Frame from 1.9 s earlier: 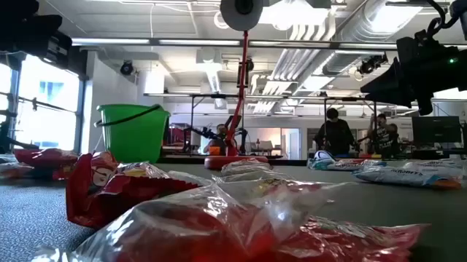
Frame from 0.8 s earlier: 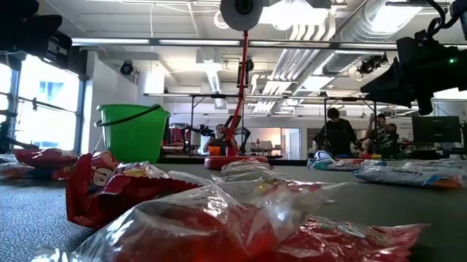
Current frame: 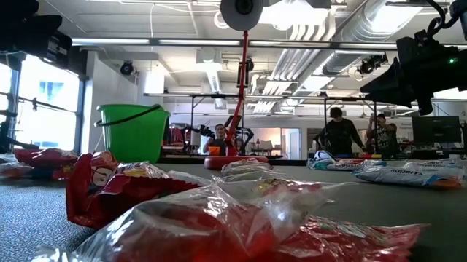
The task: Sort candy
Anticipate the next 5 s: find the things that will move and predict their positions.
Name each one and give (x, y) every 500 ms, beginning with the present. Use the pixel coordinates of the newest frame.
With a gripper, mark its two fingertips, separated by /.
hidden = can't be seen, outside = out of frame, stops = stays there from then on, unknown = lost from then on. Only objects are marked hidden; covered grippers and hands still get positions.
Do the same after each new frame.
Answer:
left gripper: (61, 20)/(38, 5) (61, 20)/(38, 5) (61, 20)/(38, 5) (61, 20)/(38, 5) (61, 20)/(38, 5) (61, 20)/(38, 5) (61, 20)/(38, 5) (61, 20)/(38, 5) (61, 20)/(38, 5) (63, 20)/(40, 6) (77, 26)/(61, 14)
right gripper: (360, 90)/(365, 98) (360, 90)/(365, 98) (360, 90)/(365, 98) (360, 90)/(365, 98) (361, 89)/(365, 97) (362, 88)/(368, 96) (361, 80)/(366, 89) (357, 63)/(359, 74) (362, 28)/(365, 33) (367, 0)/(370, 0) (362, 2)/(364, 3)

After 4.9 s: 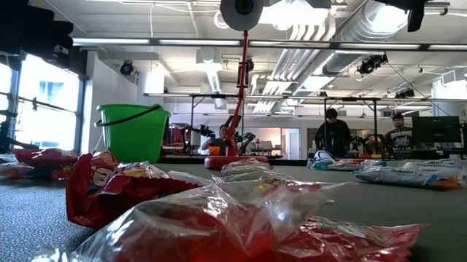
left gripper: (72, 27)/(53, 14) (98, 24)/(91, 12) (98, 15)/(86, 4) outside outside outside outside outside outside outside outside
right gripper: (364, 0)/(367, 0) (352, 12)/(353, 14) (345, 8)/(346, 20) outside outside (359, 21)/(368, 28) (378, 60)/(391, 62) (385, 104)/(399, 103) (374, 140)/(388, 140) (369, 153)/(386, 153) (364, 166)/(384, 165)

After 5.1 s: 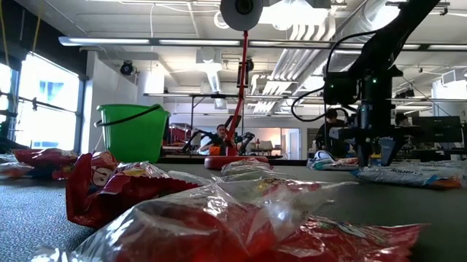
right gripper: (363, 168)/(384, 167) (367, 167)/(380, 166) (372, 164)/(381, 163) outside outside outside outside outside (388, 44)/(404, 47) (375, 62)/(388, 64) (354, 91)/(362, 93)

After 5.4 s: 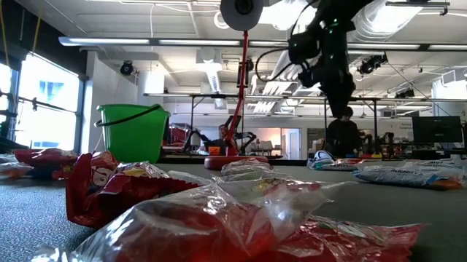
white and teal candy bar: (344, 164) (344, 164) (343, 166) (344, 160) (346, 153) (348, 146) (361, 101) (387, 28) hidden hidden hidden
right gripper: (336, 117)/(340, 119) (330, 139)/(334, 141) (335, 161)/(337, 163) (338, 157)/(340, 160) (340, 150)/(343, 152) (343, 143)/(346, 145) (356, 100)/(361, 102) (381, 28)/(388, 28) outside outside outside

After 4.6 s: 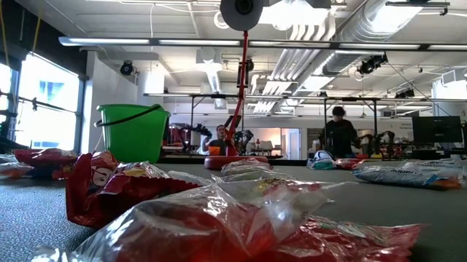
small blue wrapped candy: (312, 163) (312, 163) (312, 163) (312, 163) (312, 163) (312, 163) (312, 163) (312, 163) (312, 163) (313, 163) (308, 139)
right gripper: outside outside outside outside (313, 118)/(321, 119) (305, 141)/(315, 143) (305, 151)/(316, 154) (307, 157)/(321, 158) (308, 162)/(322, 162) (311, 164)/(318, 164) (305, 139)/(311, 141)

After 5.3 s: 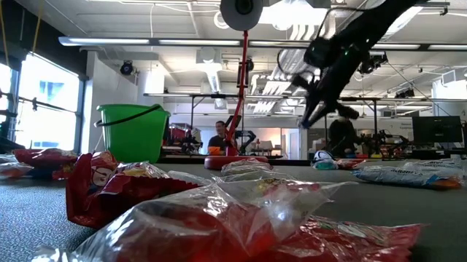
right gripper: (302, 124)/(306, 127) outside outside outside outside outside outside outside (307, 31)/(321, 49) (302, 92)/(313, 98) (358, 114)/(371, 116)

